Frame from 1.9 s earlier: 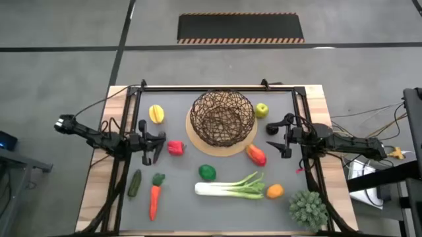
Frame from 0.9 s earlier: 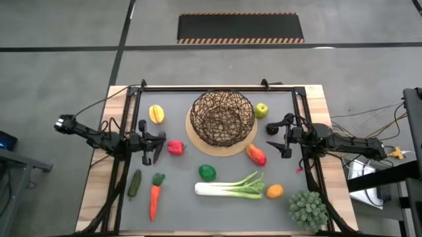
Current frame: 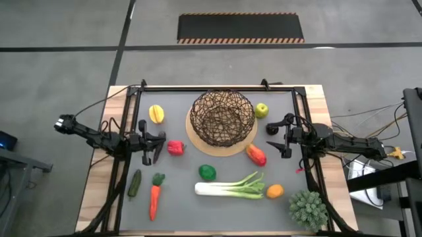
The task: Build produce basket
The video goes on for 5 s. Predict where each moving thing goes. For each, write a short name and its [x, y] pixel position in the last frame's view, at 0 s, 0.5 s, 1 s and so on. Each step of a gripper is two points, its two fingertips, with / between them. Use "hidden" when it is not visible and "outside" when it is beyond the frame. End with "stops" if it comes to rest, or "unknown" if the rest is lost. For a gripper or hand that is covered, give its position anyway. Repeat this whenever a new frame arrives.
robot's left gripper: [166, 140]/[166, 140] [166, 140]/[166, 140] [166, 140]/[166, 140] [156, 132]/[156, 132] [155, 130]/[155, 130] [151, 125]/[151, 125] stops
robot's right gripper: [264, 143]/[265, 128] [264, 143]/[265, 128] [264, 143]/[265, 127] [267, 139]/[266, 125] [271, 135]/[269, 121] [270, 128]/[271, 116] [271, 131]/[268, 121] [263, 137]/[266, 130] [258, 148]/[264, 141] [255, 158]/[263, 148] [253, 160]/[261, 149]

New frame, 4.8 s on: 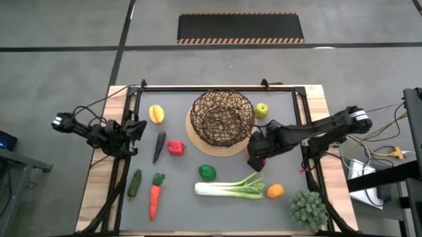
red-orange mango: [256, 155] [256, 155] [255, 156] [253, 158] [248, 164] [236, 154] [226, 127] [215, 110] [212, 110] [215, 111] [216, 112]
robot's left gripper: [149, 124]/[149, 124] [149, 124]/[149, 124] [149, 124]/[149, 124] [149, 123]/[149, 124] [148, 120]/[148, 120] [141, 113]/[141, 113] [146, 116]/[146, 116] [141, 112]/[141, 112] stops
robot's right gripper: [254, 159]/[262, 148] [254, 162]/[261, 151] [254, 163]/[261, 153] [256, 162]/[260, 156] [261, 170]/[262, 161] [238, 161]/[239, 151] [226, 131]/[230, 122] [215, 115]/[219, 106] [216, 113]/[218, 104] [221, 113]/[222, 105] [221, 115]/[222, 106]

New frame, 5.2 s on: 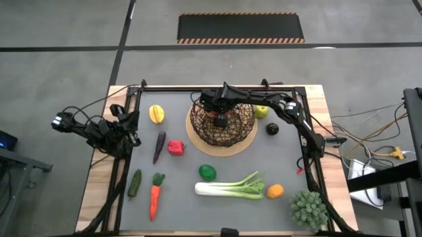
robot's left gripper: [141, 112]/[141, 112] [141, 112]/[141, 112] [144, 114]/[144, 114] [158, 128]/[158, 128] [169, 134]/[169, 134] [183, 145]/[183, 145] [172, 146]/[173, 152] [172, 142]/[172, 156] [176, 140]/[175, 153] [175, 141]/[175, 152] [178, 141]/[178, 151]
robot's right gripper: [220, 115]/[222, 106] [220, 115]/[223, 103] [220, 117]/[225, 104] [218, 143]/[221, 128] [231, 157]/[232, 142] [238, 155]/[238, 140] stops

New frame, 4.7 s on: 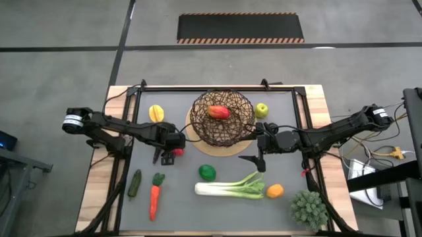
red bell pepper: [175, 149] [187, 146] [199, 144] [212, 146] [218, 147] [218, 146] [218, 145] [218, 145] [218, 145] [222, 134] [231, 117]
robot's left gripper: [175, 141]/[175, 150] [182, 142]/[182, 152] [196, 138]/[197, 149] [211, 141]/[212, 153] [214, 139]/[216, 151] [214, 138]/[216, 150] [214, 138]/[216, 150] [214, 138]/[216, 150] [212, 135]/[216, 151] [209, 133]/[214, 149] [203, 126]/[208, 143]
robot's right gripper: [238, 156]/[238, 141] [236, 156]/[236, 141] [223, 154]/[224, 138] [218, 151]/[219, 134] [216, 152]/[217, 138] [216, 147]/[217, 143] [217, 146]/[217, 146] [217, 146]/[217, 146] [217, 145]/[217, 145] [220, 133]/[220, 132] [231, 107]/[231, 107]

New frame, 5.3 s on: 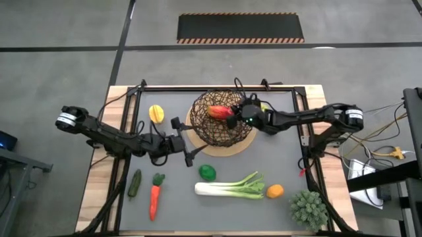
red bell pepper: [236, 115] [233, 119] [237, 123] stops
purple eggplant: [159, 146] [159, 146] [159, 146] [159, 146] [159, 146] [159, 146] [159, 146] [159, 146] [165, 142] [171, 137] [178, 135]
robot's left gripper: [203, 126]/[208, 143] [202, 126]/[208, 143] [203, 135]/[207, 152] [199, 141]/[204, 156] [163, 142]/[174, 149] [154, 143]/[166, 149] [158, 144]/[167, 148] [162, 144]/[165, 145] [169, 141]/[171, 143] [176, 133]/[178, 135] [178, 134]/[180, 136]
robot's right gripper: [232, 106]/[232, 106] [230, 109]/[231, 108] [227, 109]/[231, 106] [229, 113]/[233, 110] [235, 118]/[238, 115] [236, 119]/[238, 117] [235, 120]/[237, 118] [236, 119]/[238, 117] [235, 119]/[237, 117] [230, 121]/[234, 115] [228, 124]/[233, 115]

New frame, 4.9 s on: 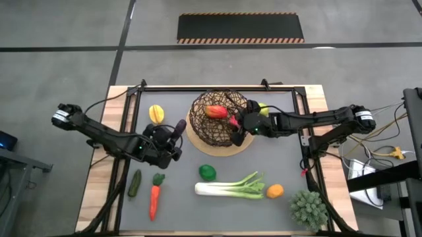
purple eggplant: [175, 134] [187, 141] [191, 147] [193, 147] [199, 147] [205, 147] [209, 147] [213, 146] [215, 142] [224, 124] [232, 105]
robot's left gripper: [176, 133]/[179, 135] [189, 139]/[191, 142] [192, 146]/[193, 149] [196, 149]/[198, 152] [203, 153]/[204, 157] [208, 145]/[209, 149] [213, 144]/[214, 147] [213, 142]/[215, 148] [211, 138]/[216, 150] [205, 134]/[211, 146] [205, 134]/[210, 146]
robot's right gripper: [228, 124]/[233, 115] [223, 134]/[227, 123] [222, 137]/[225, 126] [221, 139]/[222, 128] [217, 148]/[215, 135] [219, 152]/[216, 139] [211, 150]/[210, 138] [209, 147]/[209, 142] [210, 146]/[209, 141] [218, 120]/[220, 116] [227, 95]/[231, 93]

